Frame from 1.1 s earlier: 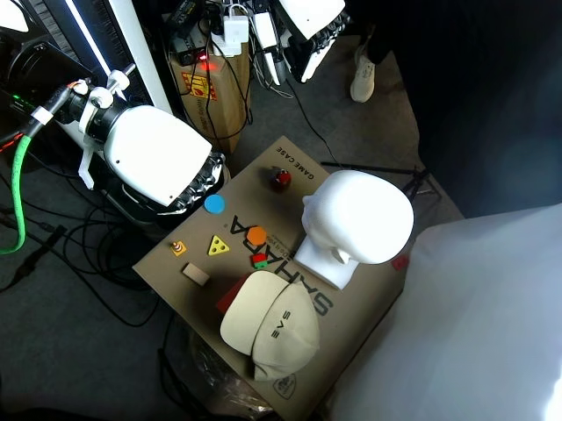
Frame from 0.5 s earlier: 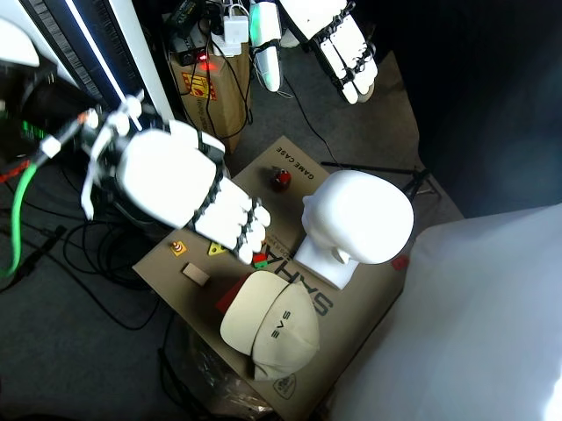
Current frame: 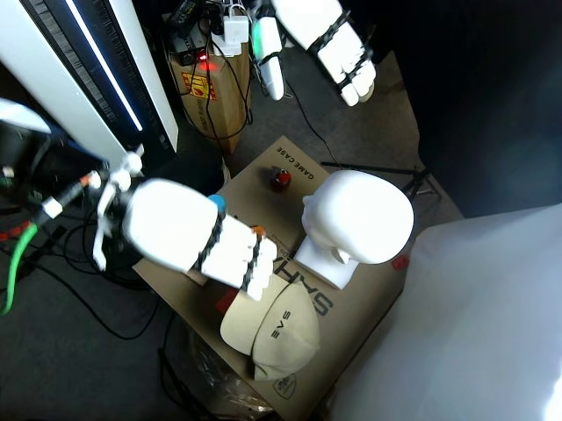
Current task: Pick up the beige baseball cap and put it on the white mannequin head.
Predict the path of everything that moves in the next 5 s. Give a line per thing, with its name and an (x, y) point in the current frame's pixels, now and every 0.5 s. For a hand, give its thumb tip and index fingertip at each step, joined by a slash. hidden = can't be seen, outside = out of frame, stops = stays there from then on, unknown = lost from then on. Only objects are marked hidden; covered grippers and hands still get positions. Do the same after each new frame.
beige baseball cap: (270, 325) (270, 325) (270, 325) (270, 325) (270, 325) (270, 325) (270, 325) (271, 326) (272, 329) (272, 332) (324, 359)
left robot hand: (235, 221)/(274, 249) (237, 245)/(274, 270) (238, 270)/(273, 290) (240, 291)/(276, 307) (248, 296)/(289, 309) (251, 299)/(289, 311) (254, 301)/(288, 314) (260, 305)/(291, 319) (269, 310)/(298, 326) (278, 316)/(306, 334) (338, 323)/(366, 329)
right robot hand: (277, 98)/(351, 104) (279, 107)/(350, 113) (282, 116)/(349, 122) (285, 124)/(349, 129) (289, 127)/(355, 129) (292, 135)/(358, 135) (296, 143)/(361, 141) (298, 147)/(363, 145) (300, 147)/(363, 144) (302, 146)/(363, 144) (306, 138)/(364, 137)

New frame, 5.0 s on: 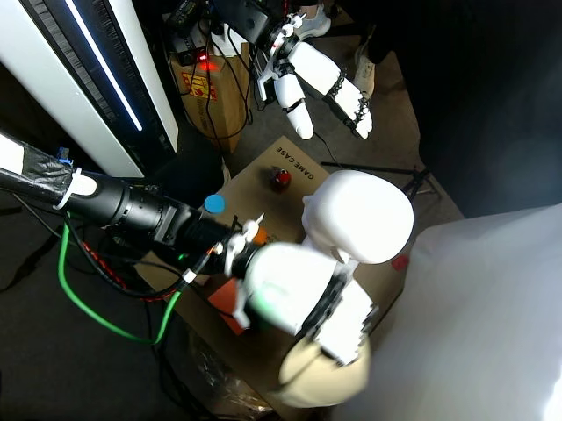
beige baseball cap: (324, 359) (408, 344) (446, 289) (413, 224) (372, 221) (367, 214) (356, 207) (349, 204) (351, 205) (348, 205) (345, 204)
left robot hand: (338, 323)/(366, 329) (423, 294)/(457, 296) (465, 232)/(505, 228) (402, 168)/(433, 159) (351, 170)/(373, 158) (339, 165)/(356, 155) (321, 163)/(337, 152) (312, 160)/(328, 151) (313, 163)/(329, 154) (308, 165)/(327, 156) (297, 168)/(318, 154)
right robot hand: (306, 138)/(364, 137) (310, 135)/(366, 134) (311, 127)/(369, 128) (306, 110)/(355, 109) (305, 113)/(361, 117) (308, 112)/(366, 115) (309, 113)/(366, 117) (312, 116)/(371, 117) (315, 126)/(375, 125) (320, 133)/(379, 130) (314, 133)/(374, 132)

